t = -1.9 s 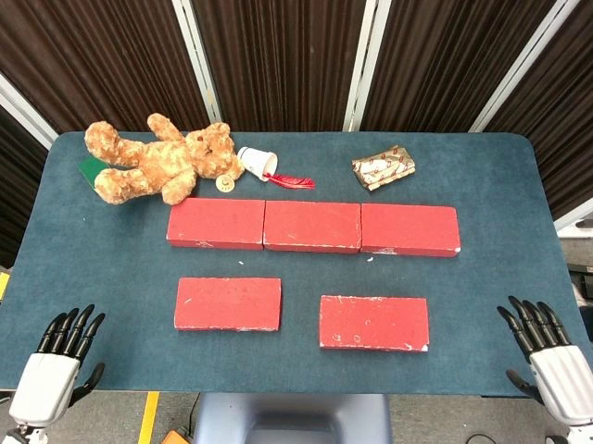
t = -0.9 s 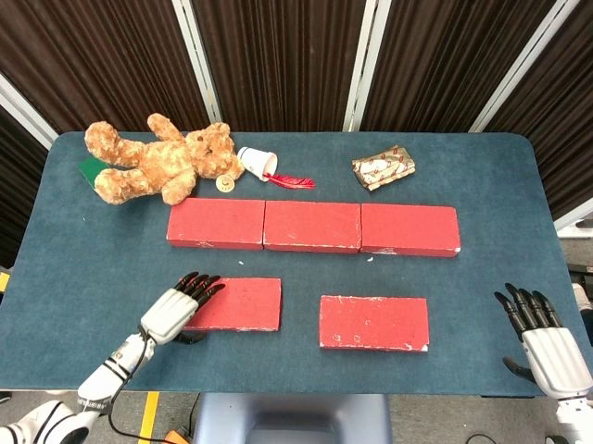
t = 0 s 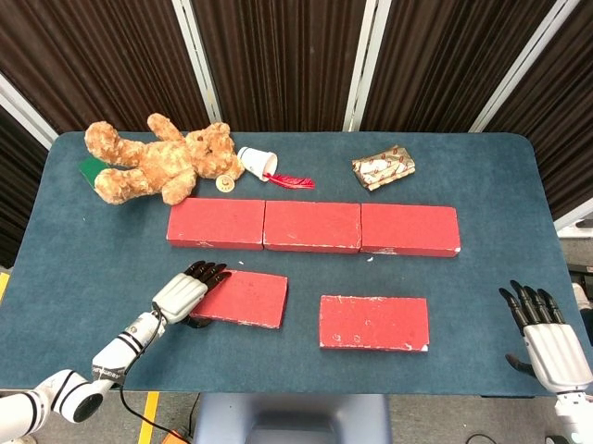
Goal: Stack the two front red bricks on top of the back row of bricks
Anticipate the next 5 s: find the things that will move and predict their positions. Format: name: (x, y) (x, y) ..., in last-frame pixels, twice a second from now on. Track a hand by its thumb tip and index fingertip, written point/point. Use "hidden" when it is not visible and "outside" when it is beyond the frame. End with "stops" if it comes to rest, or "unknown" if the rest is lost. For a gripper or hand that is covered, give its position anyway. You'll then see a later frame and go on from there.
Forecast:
red brick: (236, 297) (238, 295) (239, 262) (240, 223) (251, 212) (259, 216) (262, 219) stops
left robot hand: (211, 321)/(231, 274) (212, 320)/(231, 270) (214, 290)/(230, 236) (218, 250)/(232, 198) (232, 238)/(245, 189) (241, 241)/(254, 192) (244, 243)/(257, 195) (246, 245)/(258, 196) (245, 244)/(260, 194) (245, 247)/(261, 195) (151, 302)/(156, 247)
right robot hand: (506, 355)/(499, 289) (506, 358)/(498, 292) (506, 357)/(498, 291) (513, 350)/(510, 283) (517, 346)/(516, 278) (518, 345)/(516, 279) (519, 347)/(517, 279) (519, 347)/(516, 280) (517, 348)/(513, 281) (511, 349)/(505, 282) (431, 364)/(407, 301)

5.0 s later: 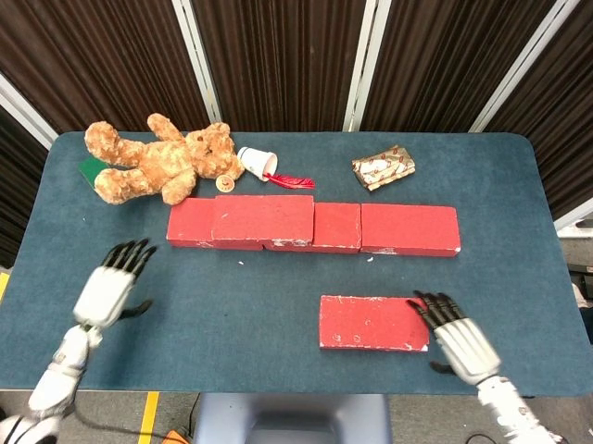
red brick with white scuffs: (373, 323) (373, 323) (372, 319) (370, 315) (370, 310) (380, 270) (384, 221) (380, 210) (371, 221) (366, 220) (362, 221)
left robot hand: (151, 302)/(156, 247) (108, 329)/(107, 276) (101, 328)/(97, 274) (97, 327)/(90, 273) (96, 327)/(89, 273) (93, 328)/(87, 274) (88, 324)/(82, 271) (83, 320)/(77, 268) stops
right robot hand: (431, 364)/(407, 301) (386, 356)/(361, 299) (378, 350)/(354, 292) (373, 345)/(350, 287) (372, 338)/(351, 281) (382, 300)/(358, 243) (387, 251)/(359, 195) (381, 238)/(357, 184) (373, 247)/(350, 195) (368, 246)/(347, 194) (364, 246)/(343, 195)

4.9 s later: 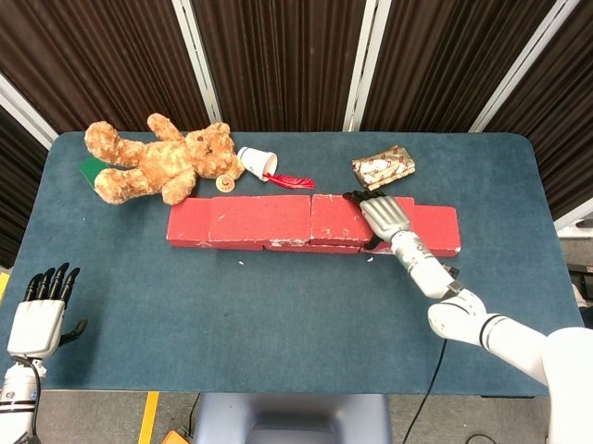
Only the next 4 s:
right robot hand: (364, 246)/(343, 195) (365, 247)/(343, 194) (368, 248)/(345, 193) (393, 241)/(374, 193) (451, 221)/(448, 201) (433, 223)/(429, 211) (419, 224)/(414, 216) (418, 226)/(413, 201) (424, 230)/(417, 177)

